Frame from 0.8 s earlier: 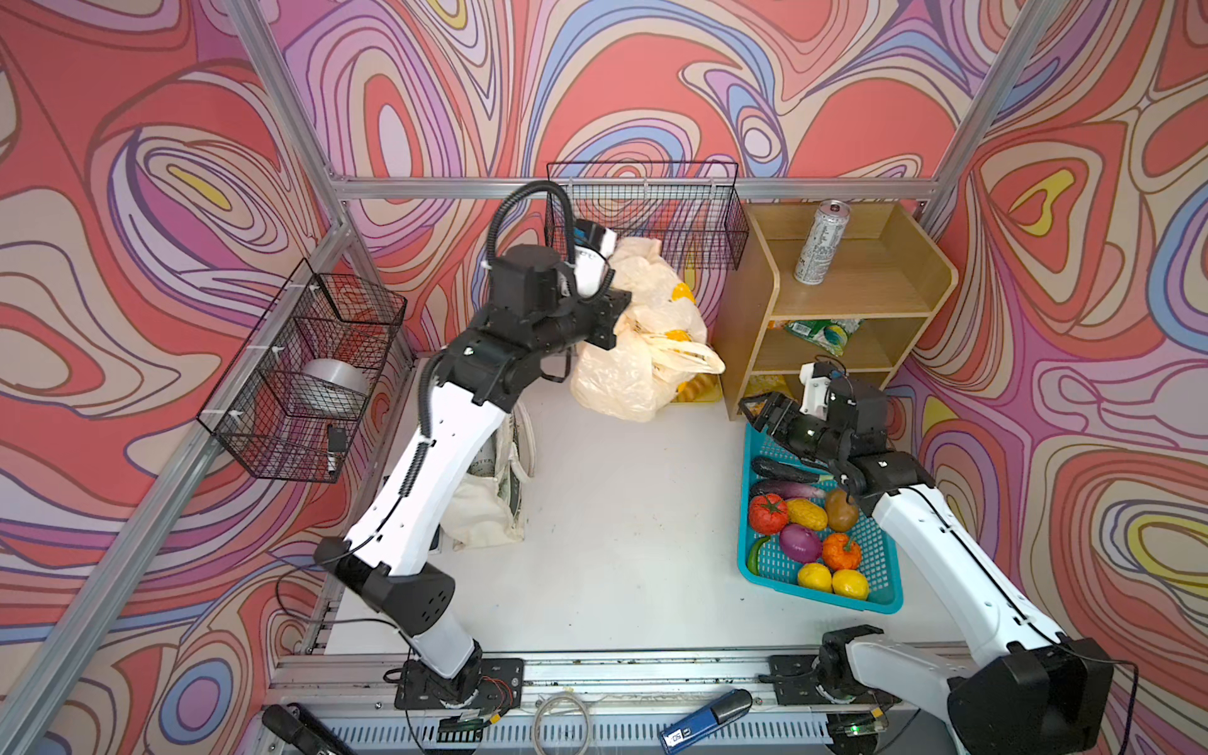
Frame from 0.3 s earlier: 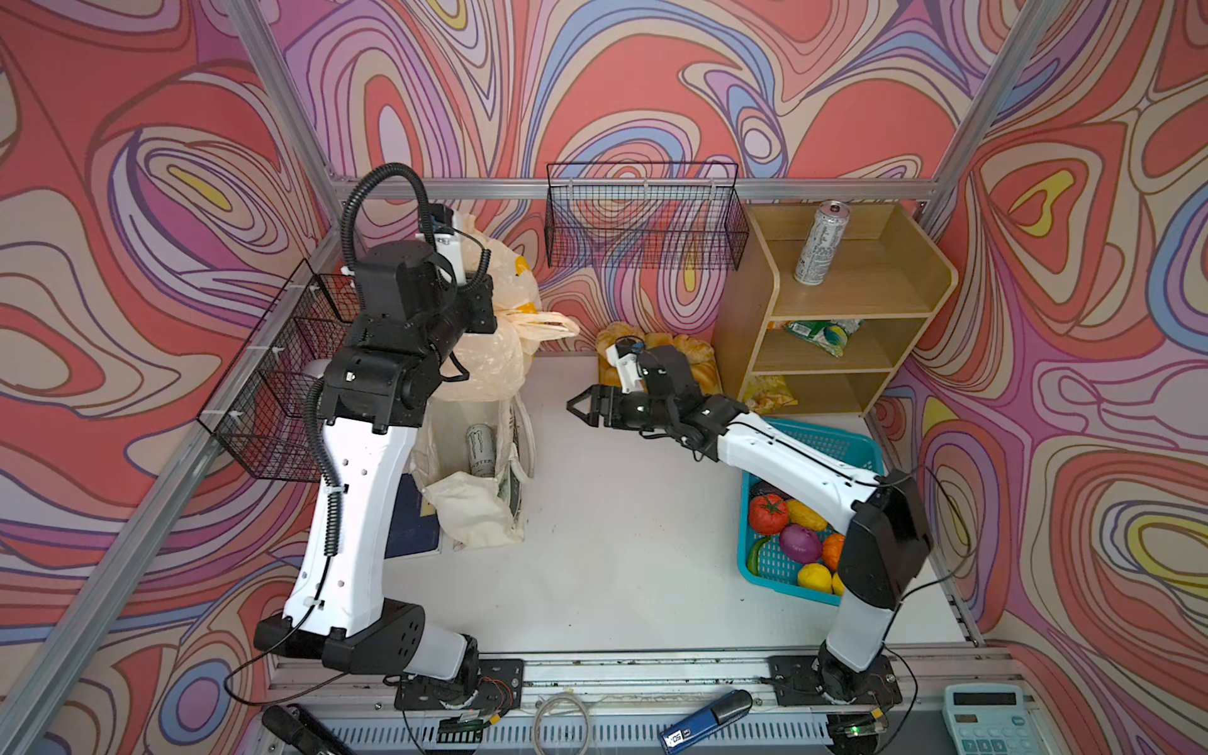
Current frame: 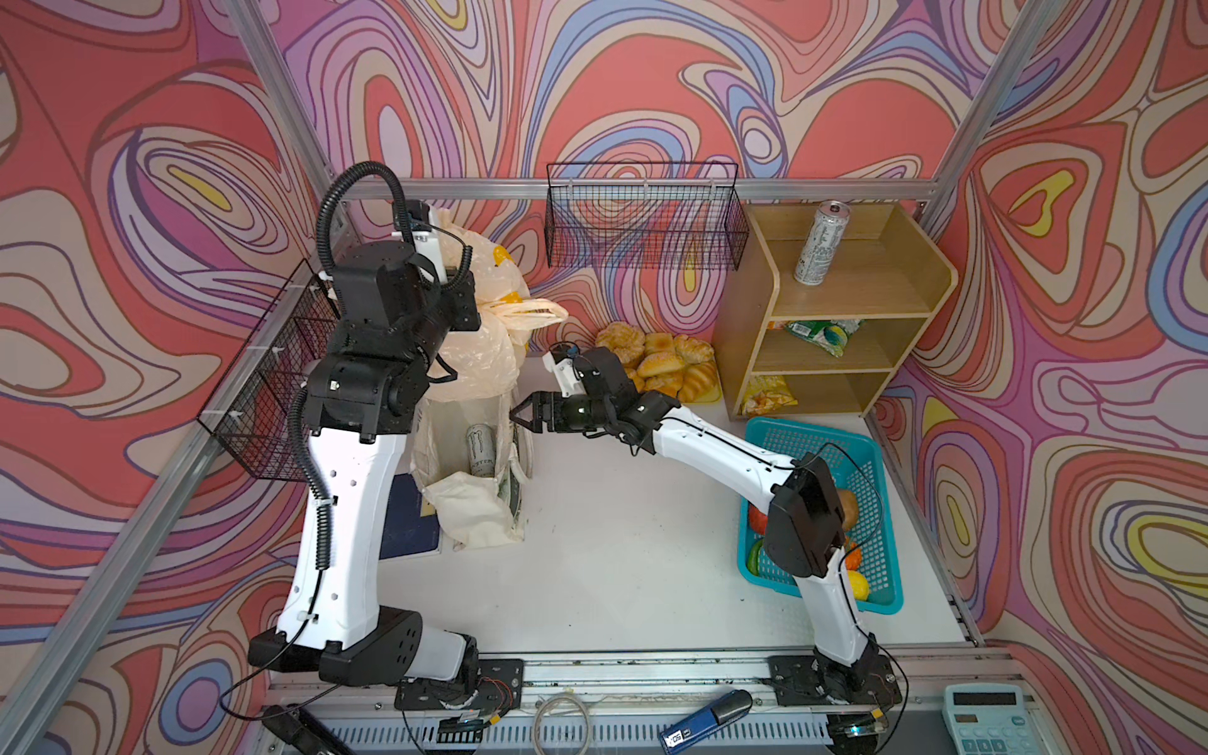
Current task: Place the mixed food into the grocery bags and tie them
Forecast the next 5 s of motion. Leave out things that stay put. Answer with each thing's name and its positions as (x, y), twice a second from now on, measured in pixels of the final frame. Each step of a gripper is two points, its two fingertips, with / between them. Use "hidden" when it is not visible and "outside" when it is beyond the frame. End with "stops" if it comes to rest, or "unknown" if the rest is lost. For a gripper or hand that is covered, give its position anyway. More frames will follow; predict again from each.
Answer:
peach plastic grocery bag: (478, 317) (479, 323) (531, 355) (571, 397) (592, 420) (591, 425) (595, 425) (620, 430) (635, 431) stops
cream canvas tote bag: (476, 468) (481, 466) (540, 464) (569, 461) (589, 456) (587, 462) (594, 464) (618, 460) (632, 455) stops
robot's left gripper: (453, 270)/(453, 270) (461, 278)/(461, 278) (517, 312)/(517, 312) (570, 376)/(570, 376) (585, 446)/(585, 446) (572, 423)/(607, 439) (568, 388)/(613, 406) (552, 375)/(601, 392) (538, 356)/(593, 371) (451, 445)/(501, 441) (452, 471)/(498, 466)
robot's right gripper: (512, 413)/(540, 414) (521, 422)/(522, 422) (567, 405)/(568, 405) (602, 413)/(602, 413) (617, 417)/(618, 417) (618, 415)/(619, 415) (620, 410)/(621, 410) (655, 411)/(656, 411) (687, 391)/(727, 402) (795, 409)/(845, 428) (782, 440)/(829, 451)

